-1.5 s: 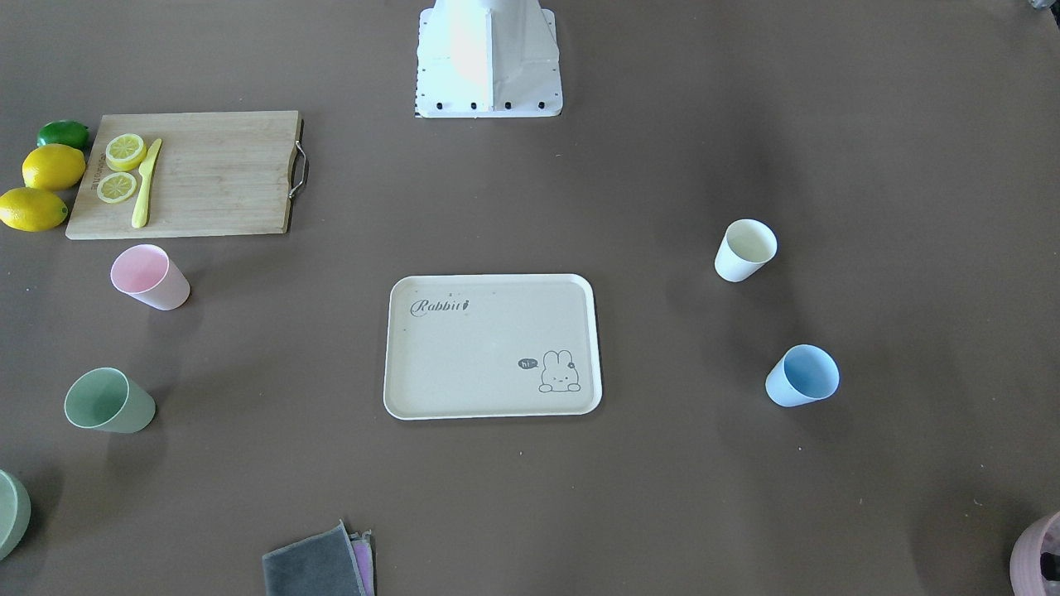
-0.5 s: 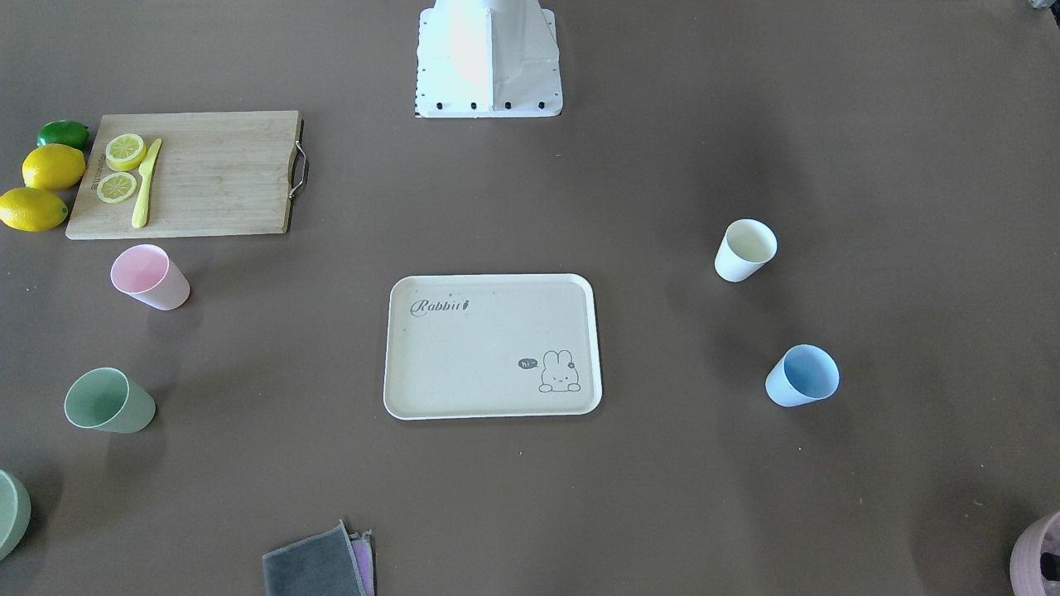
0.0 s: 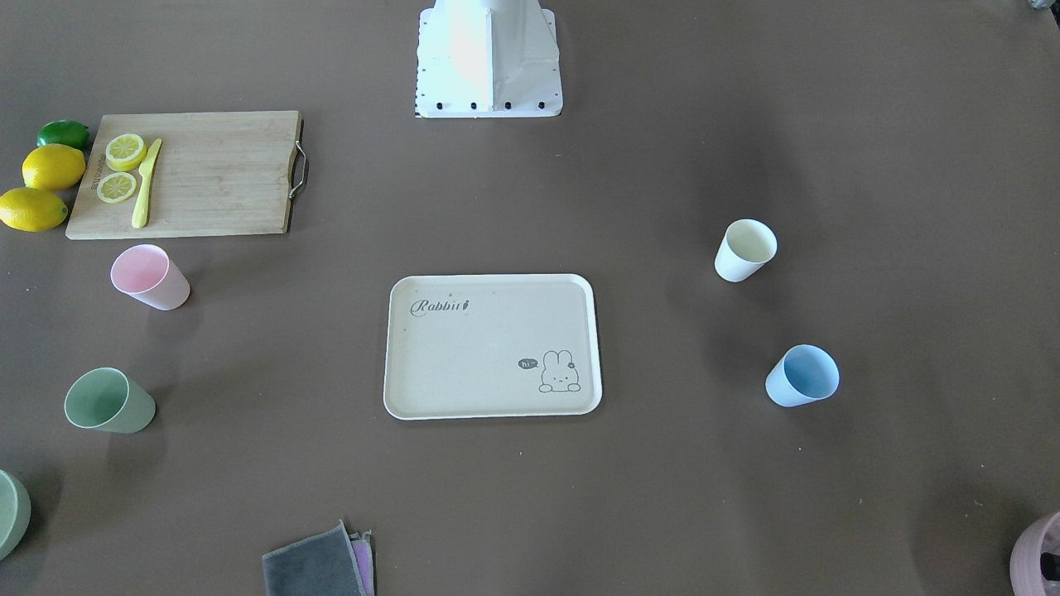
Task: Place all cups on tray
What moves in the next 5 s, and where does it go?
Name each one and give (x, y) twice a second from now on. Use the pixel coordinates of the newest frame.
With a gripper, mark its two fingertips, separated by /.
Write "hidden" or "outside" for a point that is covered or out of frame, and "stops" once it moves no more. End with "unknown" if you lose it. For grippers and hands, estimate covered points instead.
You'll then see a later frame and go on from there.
blue cup: (802, 376) (802, 376) (802, 376) (802, 376) (802, 376) (802, 376) (802, 376) (802, 376) (795, 372) (732, 357) (655, 336)
robot's left gripper: outside outside outside outside outside outside/(1003, 301) (949, 356)/(887, 345) (866, 372)/(814, 364) (824, 378)/(804, 374) (780, 376)/(778, 375) (669, 336)/(667, 336)
robot's right gripper: outside outside outside outside outside outside outside (14, 294)/outside (15, 293)/outside (20, 293)/outside (42, 293)/outside

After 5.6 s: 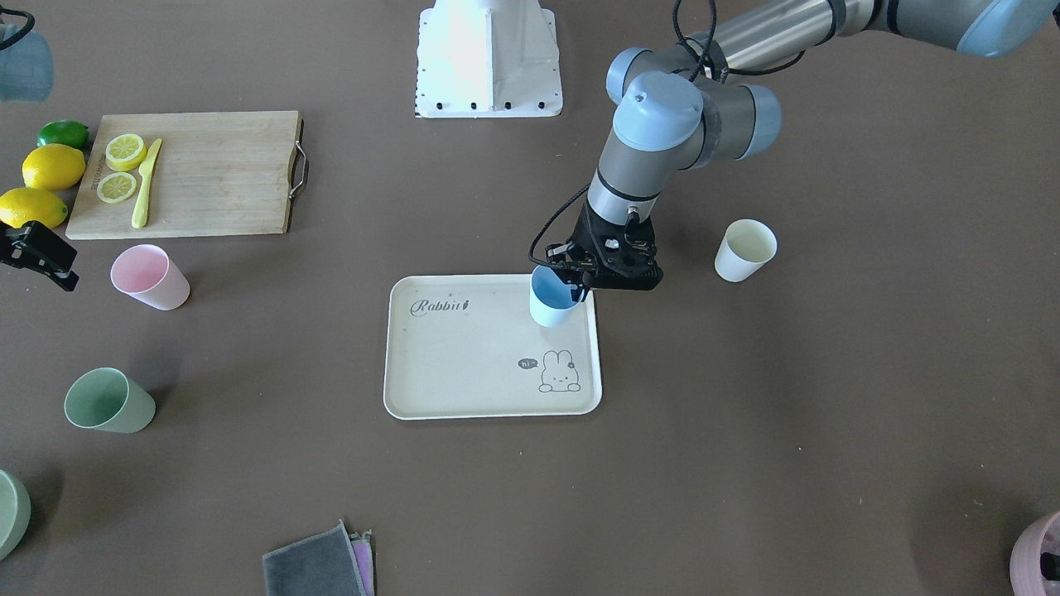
pink cup: (149, 276) (149, 276) (149, 276) (156, 278) (180, 282) (204, 286) (294, 281) (387, 278) (428, 296) (432, 303) (427, 308)
robot's left gripper: (576, 296)/(574, 296) (584, 297)/(559, 295) (666, 299)/(599, 291) (705, 307)/(635, 298) (716, 309)/(646, 300) (785, 297)/(716, 285) (836, 270)/(772, 260) (857, 256)/(796, 246) (854, 252)/(795, 242) (849, 248)/(790, 238) (815, 239)/(759, 231)
robot's right gripper: (70, 285)/outside (95, 271)/(24, 270) (126, 255)/(60, 256) (140, 262)/(90, 262) (138, 277)/(120, 276) (174, 286)/(172, 286) (268, 284)/(266, 284) (369, 274)/(367, 274) (408, 293)/(406, 293) (430, 300)/(394, 295) (412, 299)/(346, 292)

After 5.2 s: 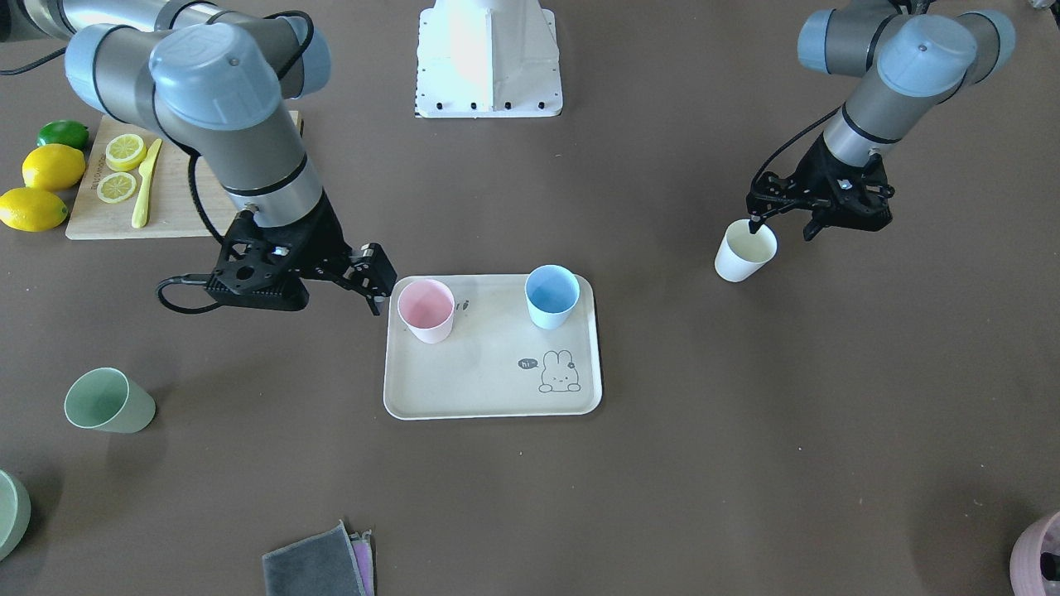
cream cup: (745, 250) (745, 250) (713, 258) (675, 277) (629, 322) (583, 366) (575, 374) stops
green cup: (109, 401) (109, 401) (109, 401) (109, 401) (109, 401) (109, 401) (109, 401) (117, 401) (134, 403) (151, 404) (274, 384)
robot's left gripper: (800, 236)/(748, 228) (768, 243)/(756, 241) (751, 252)/(750, 252) (687, 275)/(686, 275) (625, 335)/(624, 335) (593, 364)/(585, 363) (619, 363)/(557, 353) (718, 364)/(646, 350) (738, 367)/(666, 353) (804, 383)/(729, 367) (965, 399)/(885, 375)
robot's right gripper: (376, 309)/(307, 303) (222, 359)/(141, 359) (62, 397)/outside (30, 409)/outside (48, 409)/outside (55, 404)/outside (66, 398)/outside (104, 395)/(34, 399) (90, 393)/(63, 395) (122, 405)/(119, 405) (292, 394)/(290, 394)

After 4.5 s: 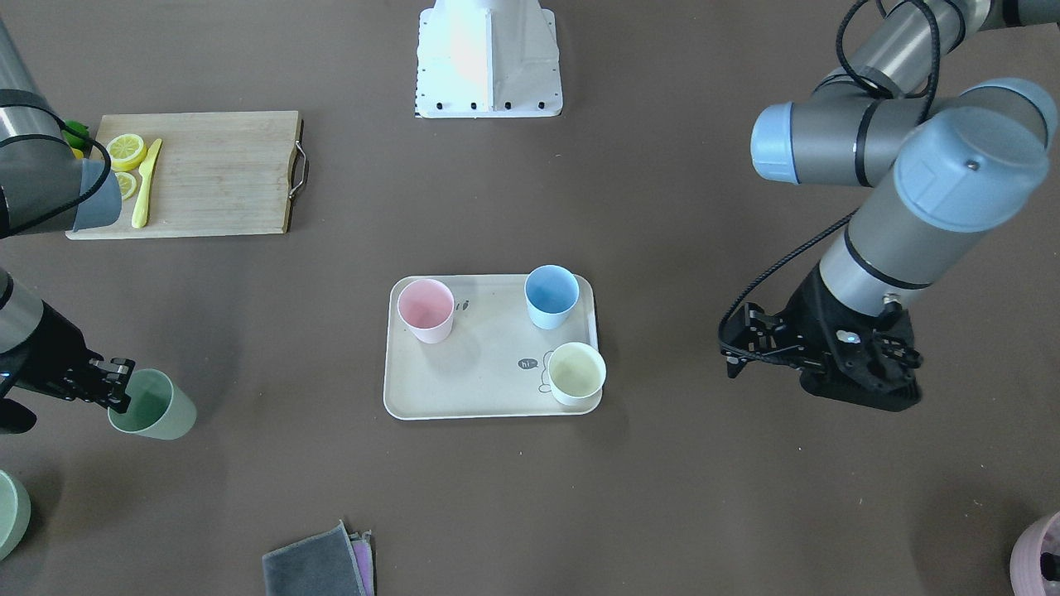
green cup: (151, 404) (274, 384) (398, 365) (425, 362) stops
robot's left gripper: (804, 383)/(729, 367) (965, 399)/(885, 375) (1037, 403)/(954, 376) (1040, 399)/(958, 373) (1039, 398)/(957, 372) (1044, 396)/(962, 371) outside outside outside outside outside
robot's right gripper: (122, 405)/(119, 405) (292, 394)/(290, 394) (389, 364)/(387, 364) (411, 351)/(409, 351) (421, 359)/(388, 357) (417, 369)/(351, 365) (191, 400)/(114, 405) outside outside outside outside

